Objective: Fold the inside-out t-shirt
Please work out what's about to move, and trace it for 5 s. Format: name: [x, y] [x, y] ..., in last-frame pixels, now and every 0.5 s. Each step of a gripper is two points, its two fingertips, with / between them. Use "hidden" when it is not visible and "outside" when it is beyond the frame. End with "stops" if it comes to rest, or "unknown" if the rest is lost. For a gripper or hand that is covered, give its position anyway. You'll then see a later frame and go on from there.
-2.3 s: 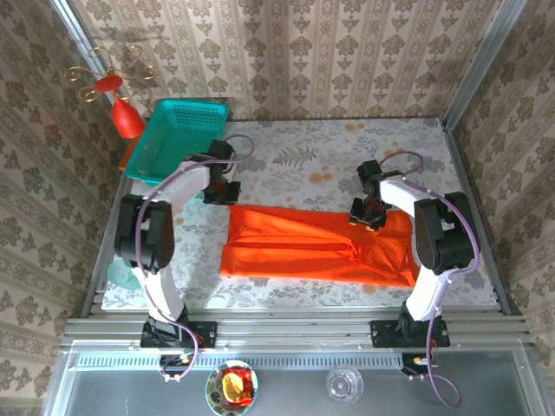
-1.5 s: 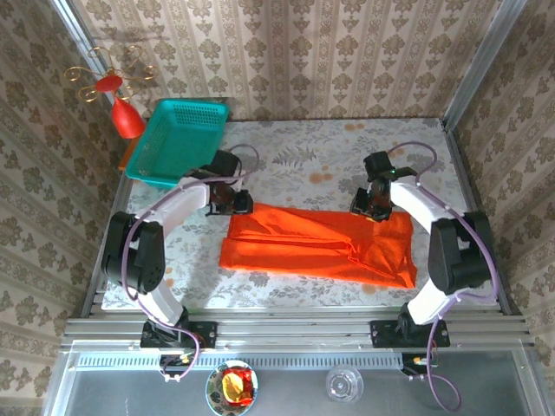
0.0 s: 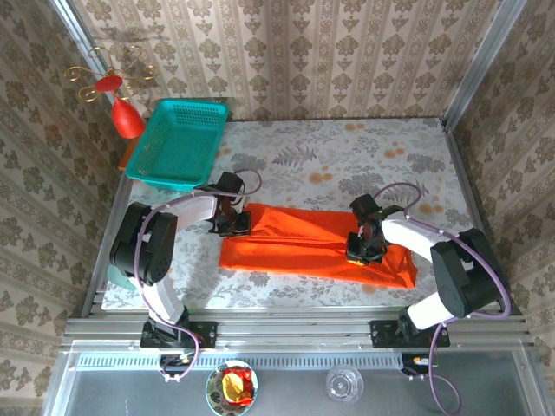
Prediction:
orange t-shirt: [319, 243] [316, 243] [312, 243] [309, 243] [308, 243] [308, 243] [308, 243] [308, 243] [307, 243] [306, 243] [312, 240]
robot's left gripper: [245, 233]/[247, 233] [238, 230]/[240, 230] [229, 233]/[230, 233] [226, 234]/[228, 233] [226, 229]/[227, 229] [224, 228]/[226, 228] [224, 228]/[226, 228] [224, 228]/[226, 228] [224, 229]/[226, 228] [224, 229]/[226, 228] [222, 223]/[225, 222]
robot's right gripper: [352, 260]/[354, 261] [367, 235]/[377, 240] [390, 240]/[404, 247] [385, 244]/[402, 251] [383, 237]/[401, 245] [382, 242]/[401, 252] [385, 248]/[400, 257] [390, 252]/[399, 257] [384, 249]/[397, 257] [380, 252]/[390, 257] [386, 249]/[386, 249]

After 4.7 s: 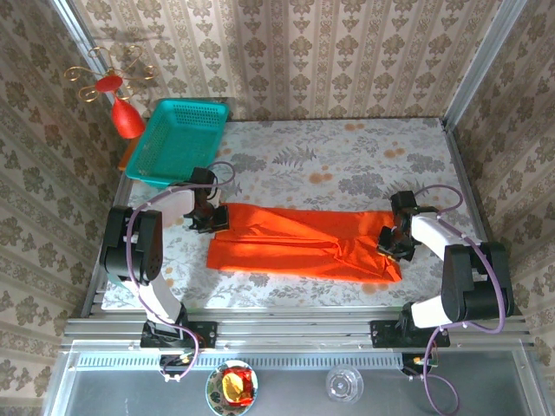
orange t-shirt: [306, 243] [317, 237] [338, 237] [335, 239] [316, 242] [312, 242] [309, 242] stops
robot's left gripper: [224, 229]/[226, 228] [221, 220]/[224, 220] [250, 232]/[250, 232] [262, 237]/[262, 237] [262, 237]/[262, 237] [262, 237]/[262, 237] [262, 237]/[262, 237] [257, 233]/[258, 233] [287, 225]/[294, 225] [290, 233]/[290, 233] [266, 260]/[266, 260]
robot's right gripper: [382, 253]/[387, 255] [398, 235]/[398, 235] [430, 218]/[430, 218] [367, 226]/[368, 226] [311, 234]/[311, 234] [284, 238]/[284, 238] [272, 240]/[278, 240] [272, 210]/[282, 212] [332, 226]/[342, 229] [345, 247]/[354, 250] [343, 254]/[351, 259]

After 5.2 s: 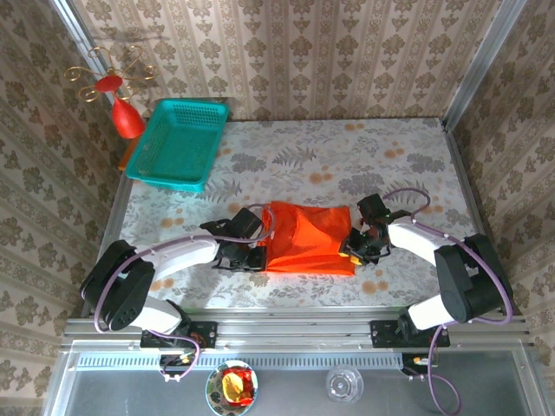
orange t-shirt: [307, 240] [305, 240] [305, 240] [305, 240] [305, 240] [305, 240] [300, 236] [300, 236] [299, 236] [296, 236] [302, 240]
robot's left gripper: [262, 267]/[262, 267] [253, 247]/[259, 246] [258, 207]/[266, 206] [262, 207]/[270, 206] [267, 208]/[275, 206] [274, 206]/[274, 206] [257, 203]/[257, 203] [249, 199]/[255, 199] [278, 238]/[281, 238] [266, 251]/[269, 251] [268, 245]/[270, 246]
robot's right gripper: [343, 254]/[351, 259] [343, 242]/[351, 247] [340, 223]/[348, 227] [345, 215]/[352, 218] [345, 219]/[353, 222] [346, 220]/[353, 222] [347, 219]/[354, 222] [346, 215]/[355, 218] [319, 232]/[327, 235] [326, 246]/[334, 249] [313, 219]/[320, 221]

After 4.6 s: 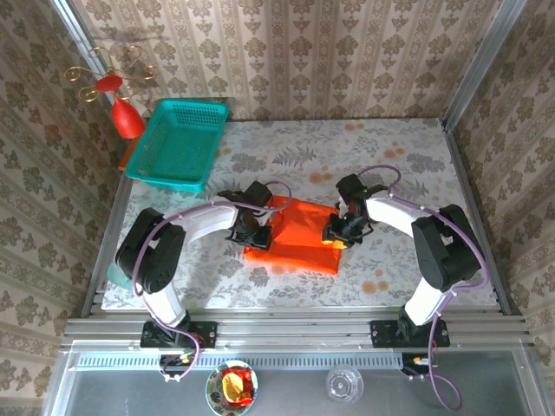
orange t-shirt: [296, 236] [303, 241] [310, 247] [306, 246] [303, 248] [297, 249] stops
robot's left gripper: [262, 247]/[266, 247] [266, 252]/[267, 253] [272, 233]/[273, 233] [282, 217]/[285, 218] [304, 249]/[307, 250] [283, 258]/[286, 259] [287, 254]/[290, 256] [288, 255]/[292, 256] [288, 255]/[292, 257] [289, 255]/[293, 257] [286, 250]/[291, 251]
robot's right gripper: [325, 242]/[334, 245] [318, 224]/[324, 226] [331, 266]/[338, 268] [332, 234]/[339, 237] [327, 221]/[333, 223] [332, 215]/[340, 217] [322, 214]/[333, 217] [321, 216]/[329, 219] [322, 216]/[329, 219] stops

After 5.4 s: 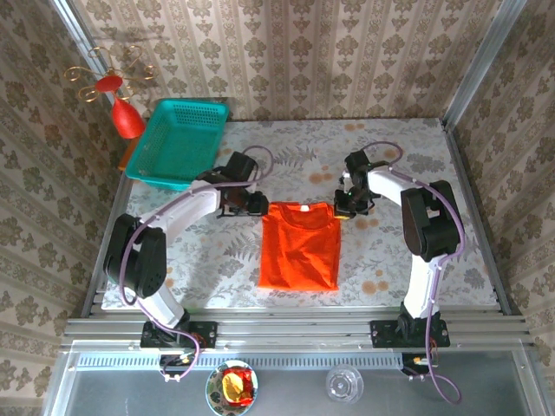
orange t-shirt: [300, 246] [310, 240] [311, 241] [311, 242] [309, 240] [309, 240] [309, 240] [309, 241] [312, 239] stops
robot's left gripper: [258, 211]/[265, 211] [261, 210]/[269, 209] [272, 208]/[277, 207] [285, 205]/[285, 205] [286, 203]/[287, 202] [275, 199]/[283, 198] [279, 198]/[290, 199] [272, 199]/[287, 201] [267, 204]/[283, 205] [273, 206]/[287, 206] [281, 207]/[293, 208]
robot's right gripper: [338, 216]/[338, 216] [345, 207]/[345, 207] [345, 208]/[345, 208] [346, 210]/[346, 210] [346, 210]/[346, 210] [346, 210]/[346, 210] [346, 211]/[347, 211] [347, 211]/[347, 211] [346, 201]/[346, 201] stops

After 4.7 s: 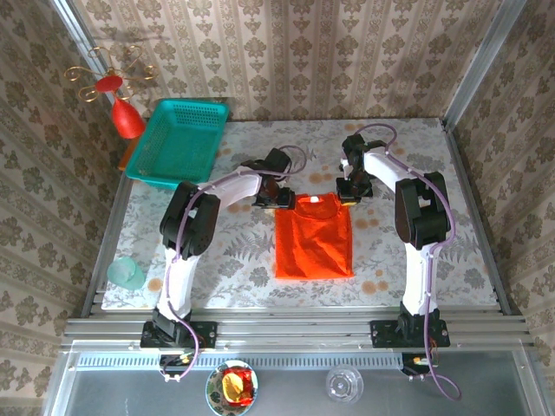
orange t-shirt: [314, 237] [315, 237] [317, 239] [318, 238] [308, 182] [312, 171] [304, 223] [299, 222] [296, 224] [295, 222] [295, 218]
robot's left gripper: [277, 206]/[291, 207] [282, 207]/[291, 208] [292, 208]/[295, 208] [290, 207]/[291, 207] [277, 153]/[278, 154] [276, 163]/[276, 163] [273, 217]/[274, 217] [269, 209]/[269, 210] [265, 217]/[266, 217] [265, 213]/[266, 214] [280, 190]/[280, 190]
robot's right gripper: [346, 204]/[346, 204] [346, 204]/[347, 204] [346, 204]/[347, 204] [350, 202]/[351, 202] [351, 154]/[351, 154] [353, 154]/[353, 154] [342, 216]/[342, 216] [335, 216]/[335, 216] [328, 226]/[328, 226] [325, 227]/[326, 227] [336, 224]/[337, 224]

